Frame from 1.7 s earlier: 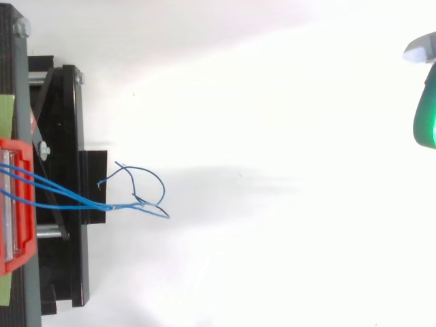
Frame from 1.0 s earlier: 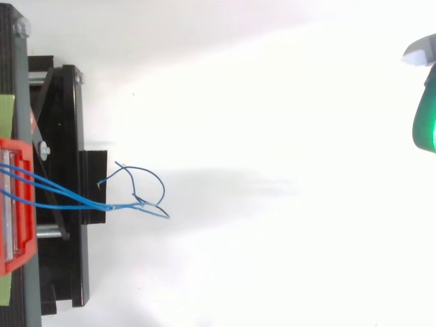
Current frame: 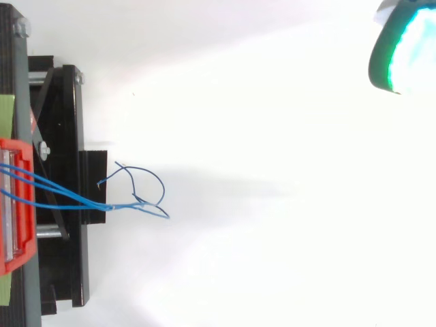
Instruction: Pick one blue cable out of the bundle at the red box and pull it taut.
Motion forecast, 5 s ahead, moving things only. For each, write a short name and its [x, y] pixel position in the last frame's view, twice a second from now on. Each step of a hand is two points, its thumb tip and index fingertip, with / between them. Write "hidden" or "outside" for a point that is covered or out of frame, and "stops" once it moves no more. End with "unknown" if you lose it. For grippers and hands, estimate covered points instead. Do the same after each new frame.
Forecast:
robot hand: [435, 157]/[403, 90] [401, 171]/[306, 113] [351, 180]/[257, 127] [298, 188]/[221, 138] [248, 194]/[186, 150] [211, 197]/[154, 164] [168, 213]/[118, 184] [156, 228]/[107, 200] [143, 242]/[96, 216] [129, 251]/[93, 232] [122, 248]/[97, 234]

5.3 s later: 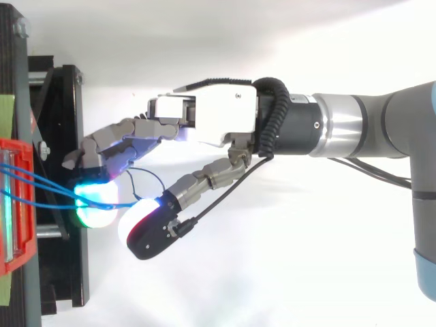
blue cable: [106, 205] [105, 207] [104, 213] [106, 213] [112, 212] [114, 211] [115, 207] [121, 207] stops
blue cable: [101, 208] [100, 209] [99, 215] [102, 217] [106, 218] [109, 217] [110, 213] [115, 212] stops
blue cable: [104, 206] [102, 208] [102, 213] [104, 215] [108, 217] [110, 218] [111, 214] [116, 213] stops
robot hand: [123, 243]/[97, 226] [113, 234]/[90, 224] [110, 235]/[91, 228] [112, 236]/[93, 229] [124, 237]/[106, 230] [126, 238]/[109, 230] [135, 241]/[113, 228] [144, 251]/[117, 228] [139, 249]/[118, 229] [131, 243]/[119, 230] [137, 241]/[123, 228]

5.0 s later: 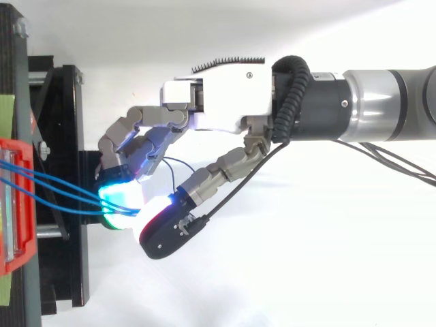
blue cable: [116, 210] [116, 209] [118, 209] [118, 209] [119, 210] [119, 211] [119, 211] [120, 212] [121, 213] [121, 217] [121, 217]
robot hand: [137, 241]/[123, 228] [143, 245]/[123, 228] [141, 247]/[120, 226] [134, 241]/[120, 226] [133, 240]/[121, 227] [135, 241]/[122, 226] [140, 244]/[122, 226] [139, 245]/[121, 226] [129, 237]/[122, 227] [128, 242]/[120, 230] [132, 243]/[123, 229]

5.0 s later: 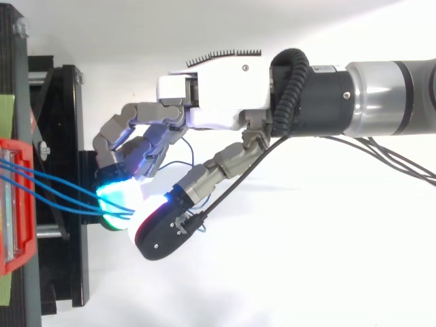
blue cable: [126, 209] [125, 207] [123, 212] [123, 213] [123, 212] [121, 214] [121, 214] [122, 213] [126, 219] stops
blue cable: [121, 217] [120, 217] [118, 220] [117, 221] [117, 220] [116, 222] [116, 222] [116, 221] [106, 241] [97, 258] [93, 258]
blue cable: [121, 214] [121, 214] [119, 218] [119, 219] [119, 219] [117, 221] [117, 221] [118, 219] [121, 229] stops
robot hand: [132, 243]/[123, 229] [135, 243]/[124, 228] [138, 251]/[120, 231] [138, 252]/[118, 232] [136, 249]/[118, 232] [142, 251]/[114, 234] [139, 253]/[113, 234] [131, 245]/[114, 232] [140, 250]/[127, 239] stops

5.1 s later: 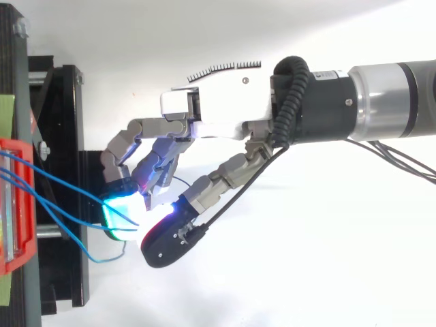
blue cable: [127, 219] [128, 218] [130, 216] [130, 214] [130, 213] [131, 215] [131, 216] [131, 216] [131, 222] [133, 225] [135, 226]
blue cable: [92, 258] [94, 252] [93, 256] [93, 255] [96, 247] [96, 247] [96, 247] [96, 247] [95, 248] [95, 251] [95, 252]
blue cable: [121, 229] [123, 229] [123, 228] [124, 226] [124, 224] [125, 227] [125, 227] [125, 228] [124, 233] [127, 236] [128, 237]
robot hand: [138, 249]/[128, 239] [149, 253]/[130, 238] [146, 253]/[132, 238] [144, 249]/[134, 237] [142, 246]/[132, 236] [149, 250]/[134, 237] [150, 252]/[134, 237] [140, 249]/[133, 239] [141, 257]/[130, 244] [151, 260]/[135, 246] [152, 261]/[138, 247]

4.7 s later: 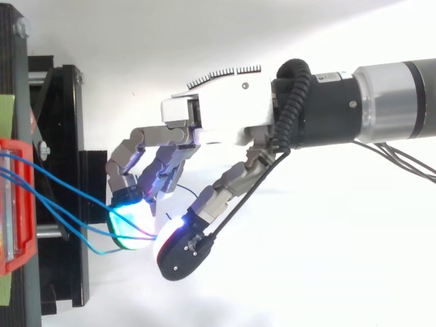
blue cable: [134, 226] [135, 225] [136, 225] [136, 221] [140, 217] [140, 217] [140, 218] [140, 219] [138, 222] stops
robot hand: [155, 262]/[138, 247] [151, 261]/[138, 247] [146, 260]/[139, 247] [155, 263]/[140, 247] [157, 261]/[148, 244] [153, 259]/[148, 244] [156, 260]/[148, 246] [161, 264]/[148, 248] [151, 261]/[145, 250] [143, 254]/[143, 251] [142, 252]/[143, 251]

